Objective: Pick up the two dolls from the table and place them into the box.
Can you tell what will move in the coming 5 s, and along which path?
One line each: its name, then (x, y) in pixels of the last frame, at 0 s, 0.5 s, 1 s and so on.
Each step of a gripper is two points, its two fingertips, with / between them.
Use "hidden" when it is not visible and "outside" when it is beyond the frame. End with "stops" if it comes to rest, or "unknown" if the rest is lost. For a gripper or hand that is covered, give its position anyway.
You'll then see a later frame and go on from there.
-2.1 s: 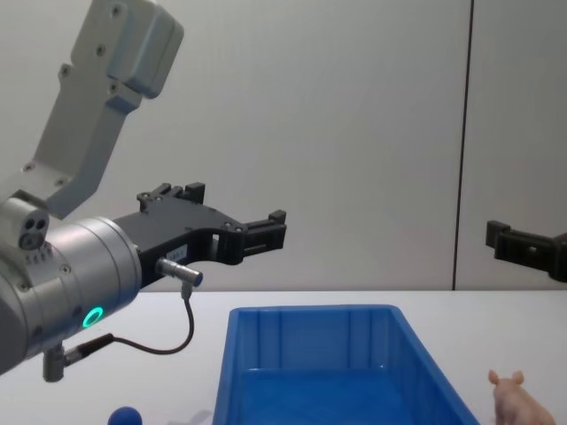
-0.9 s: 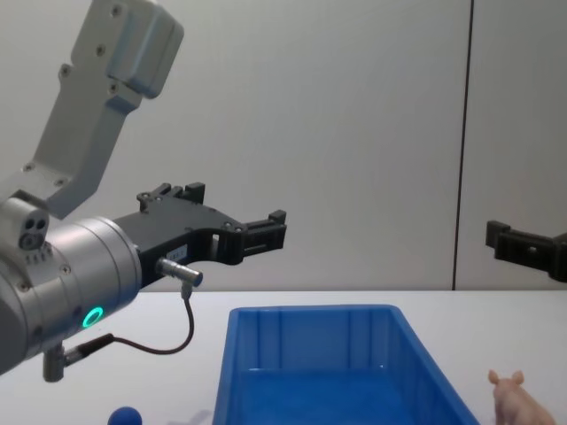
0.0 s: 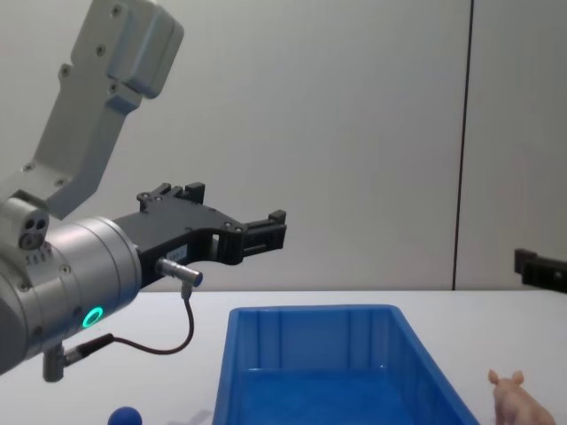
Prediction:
brown toy lion: hidden hidden hidden hidden hidden (564, 325) (545, 273) (463, 258) (365, 386) (376, 403) (374, 404)
right gripper: (522, 261)/(565, 243) (552, 310)/(565, 290) outside outside outside outside (543, 318)/(562, 311) (457, 290)/(480, 283) (369, 307)/(408, 289) (373, 315)/(435, 290) (420, 312)/(496, 287)

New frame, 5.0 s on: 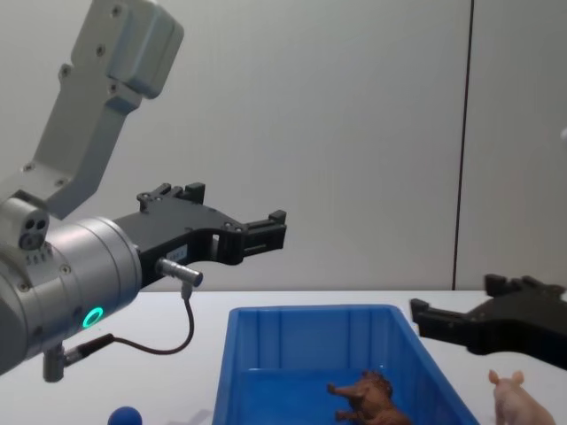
pink toy pig: (519, 406) (519, 406) (519, 406) (517, 405) (514, 404) (510, 344) (463, 282) (401, 325) (378, 398) stops
left gripper: (198, 194)/(279, 224) (198, 194)/(279, 224) (198, 194)/(279, 224) (198, 194)/(279, 224) (198, 194)/(279, 224) (198, 194)/(279, 224) (198, 194)/(279, 224) (198, 194)/(279, 224) (198, 194)/(279, 224) (194, 197)/(275, 228) (184, 206)/(265, 236)
right gripper: (417, 311)/(493, 286) (464, 331)/(547, 307) (477, 379)/(558, 356) (487, 407)/(548, 392) (501, 423)/(529, 421) (495, 368)/(522, 359) (449, 305)/(475, 297) (386, 303)/(422, 292) (370, 307)/(430, 293) (404, 305)/(477, 290) (443, 301)/(518, 287)

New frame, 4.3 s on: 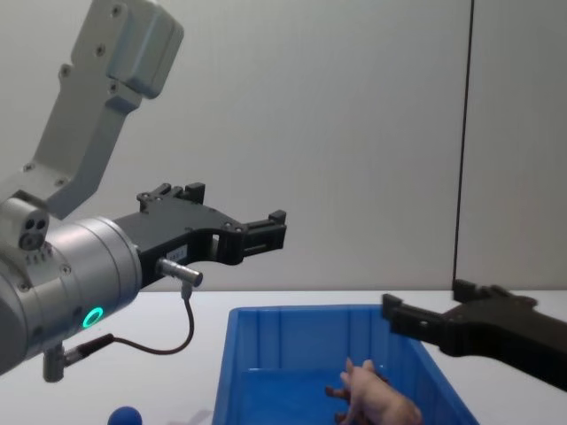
blue rounded toy: (125, 420) (125, 420) (125, 420) (125, 420) (125, 420) (125, 420) (125, 420) (123, 420) (119, 418) (133, 371) (182, 299)
left gripper: (198, 194)/(279, 224) (188, 203)/(269, 233) (178, 212)/(259, 242) (155, 229)/(235, 259) (115, 269)/(195, 298) (87, 320)/(167, 348) (77, 369)/(155, 395) (87, 406)/(148, 420) (98, 416)/(139, 422) (116, 361)/(148, 366) (164, 284)/(193, 288)
right gripper: (389, 306)/(461, 291) (427, 302)/(502, 288) (466, 298)/(542, 285) (491, 295)/(565, 283) stops

